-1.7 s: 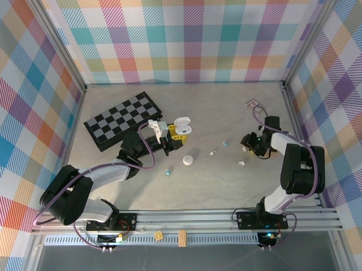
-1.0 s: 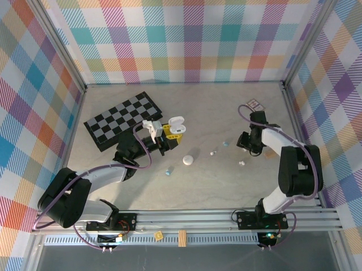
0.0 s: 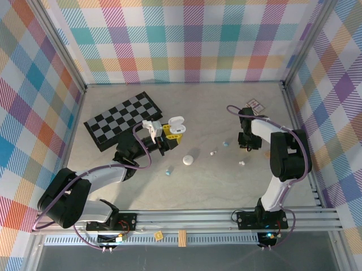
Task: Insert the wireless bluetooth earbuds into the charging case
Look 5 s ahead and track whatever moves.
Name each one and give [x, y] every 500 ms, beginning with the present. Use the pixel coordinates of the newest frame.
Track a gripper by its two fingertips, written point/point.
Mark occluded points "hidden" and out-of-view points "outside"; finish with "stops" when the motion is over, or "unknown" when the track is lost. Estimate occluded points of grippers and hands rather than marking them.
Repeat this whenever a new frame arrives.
robot's right gripper: [246, 147]/[253, 148] [247, 148]/[252, 148] [237, 148]/[242, 149] [227, 150]/[235, 149] [225, 153]/[233, 155] [230, 153]/[236, 154] [233, 156]/[241, 156] [238, 155]/[246, 156] [236, 148]/[242, 151] [235, 150]/[242, 154] [234, 148]/[240, 151]

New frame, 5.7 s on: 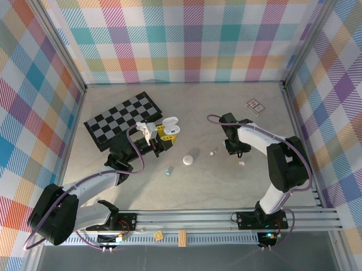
white charging case: [171, 126] [171, 126] [171, 126] [171, 126] [171, 126] [171, 126] [171, 127] [173, 127] [176, 129] [181, 132] [184, 134]
white earbud: hidden hidden [239, 154] [241, 155] [242, 155] [243, 155] [243, 155] [238, 151] [233, 148] [226, 147] [222, 147]
robot's left gripper: [172, 128]/[175, 134] [171, 129]/[175, 134] [171, 129]/[175, 134] [171, 129]/[175, 134] [171, 129]/[175, 134] [171, 129]/[175, 134] [171, 129]/[175, 134] [172, 129]/[175, 135] [177, 131]/[180, 137] [182, 134]/[185, 140] [185, 136]/[188, 143]
robot's right gripper: [235, 151]/[243, 150] [236, 153]/[242, 151] [237, 153]/[243, 151] [238, 154]/[245, 152] [238, 155]/[243, 153] [242, 155]/[246, 153] [242, 155]/[246, 153] [239, 149]/[243, 149] [231, 146]/[234, 148] [225, 144]/[227, 147] [223, 144]/[224, 146]

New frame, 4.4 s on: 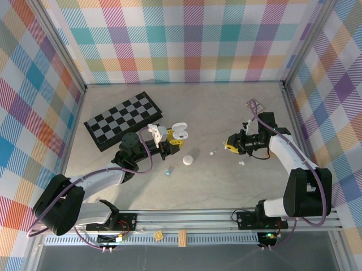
white charging case: [180, 132] [183, 134] [186, 135] [189, 137] [192, 138] [194, 138] [195, 138] [196, 138] [196, 137] stops
white earbud: [226, 147] [223, 147] [218, 147] [212, 146] [205, 144] [198, 143] [194, 141] [193, 141] [193, 140] [192, 139] [190, 139]
robot's left gripper: [181, 134]/[184, 140] [185, 136]/[188, 142] [187, 138]/[190, 144] [189, 139]/[191, 146] [192, 139]/[194, 146] [195, 140]/[197, 147] [196, 140]/[198, 147] [197, 139]/[199, 145] [197, 139]/[199, 146] [196, 137]/[198, 144] [193, 136]/[196, 142]
robot's right gripper: [226, 145]/[228, 147] [223, 144]/[225, 147] [218, 145]/[219, 147] [212, 143]/[213, 145] [205, 141]/[206, 144] [196, 140]/[198, 143] [194, 138]/[196, 141] [193, 138]/[195, 141] [193, 137]/[198, 141] [206, 137]/[212, 138] [238, 148]/[246, 155]

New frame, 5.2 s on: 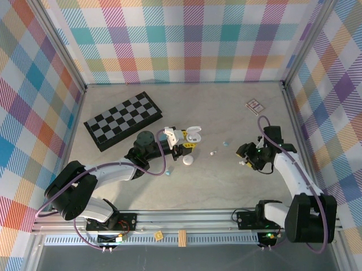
white charging case: [193, 135] [194, 135] [193, 135] [192, 135] [188, 134] [185, 132] [183, 131] [183, 132] [185, 132] [188, 132] [189, 131]
white earbud: [190, 138] [191, 139] [190, 138] [189, 139] [186, 137] [182, 136] [180, 135] [180, 135] [183, 135] [185, 136] [186, 135]
white earbud: [242, 163] [242, 163] [242, 163] [243, 162] [243, 162] [243, 162] [244, 162] hidden hidden hidden [207, 184]
robot's left gripper: [193, 136]/[196, 143] [194, 136]/[196, 143] [193, 137]/[196, 143] [193, 137]/[195, 144] [183, 132]/[187, 138] [183, 133]/[186, 139] [183, 133]/[186, 139] [183, 134]/[186, 140] [186, 134]/[189, 141] [188, 134]/[191, 140] [191, 134]/[194, 140]
robot's right gripper: [238, 154]/[245, 162] [234, 158]/[241, 167] [235, 157]/[243, 166] [240, 146]/[248, 153] [238, 155]/[248, 156] [241, 162]/[249, 161] [242, 161]/[247, 160] [238, 158]/[243, 158] [221, 151]/[226, 151] [213, 148]/[217, 148] [207, 140]/[211, 140]

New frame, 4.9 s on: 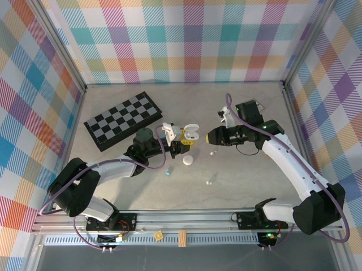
white charging case: [191, 133] [178, 126] [165, 119] [152, 112] [151, 112] [151, 112] [160, 118] [170, 124] [178, 129] [184, 131] [183, 129]
white earbud: [188, 136] [176, 129] [163, 123] [150, 116] [149, 116] [149, 116] [158, 122] [167, 128] [175, 133] [180, 134] [180, 133]
white earbud: [209, 182] [199, 191] [190, 199] hidden hidden hidden hidden hidden hidden hidden [186, 133]
robot's left gripper: [192, 135]/[194, 141] [182, 130]/[185, 135] [165, 121]/[170, 126] [153, 115]/[158, 119] [152, 115]/[156, 118] [152, 115]/[156, 119] [152, 116]/[157, 120] [167, 125]/[171, 131] [182, 134]/[185, 140] [185, 134]/[187, 140] [185, 132]/[187, 139]
robot's right gripper: [207, 140]/[210, 140] [208, 159]/[218, 159] [191, 187]/[201, 183] [185, 198]/[192, 192] [190, 200]/[194, 195] [188, 200]/[192, 195] [191, 195]/[194, 193] [195, 160]/[198, 159] [191, 132]/[193, 132] [187, 131]/[189, 130] [187, 129]/[189, 129]

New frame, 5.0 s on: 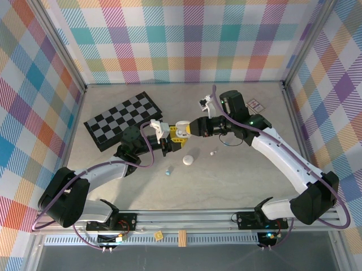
white charging case: [183, 129] [183, 129] [183, 129] [183, 130] [183, 130] [183, 131] [183, 130] [185, 128] [193, 123] [195, 127] [196, 129]
robot's left gripper: [185, 132]/[187, 139] [185, 132]/[187, 138] [185, 132]/[187, 139] [185, 131]/[187, 138] [185, 132]/[187, 139] [184, 130]/[186, 137] [185, 129]/[187, 136] [182, 125]/[189, 143] [170, 132]/[182, 149] [153, 134]/[171, 142] [151, 137]/[169, 143]
robot's right gripper: [187, 129]/[189, 129] [185, 130]/[189, 130] [185, 129]/[191, 129] [191, 123]/[199, 122] [186, 121]/[196, 121] [188, 128]/[197, 131] [184, 130]/[186, 134] [188, 130]/[190, 132] [194, 124]/[198, 125] [194, 129]/[198, 130] [197, 124]/[209, 129]

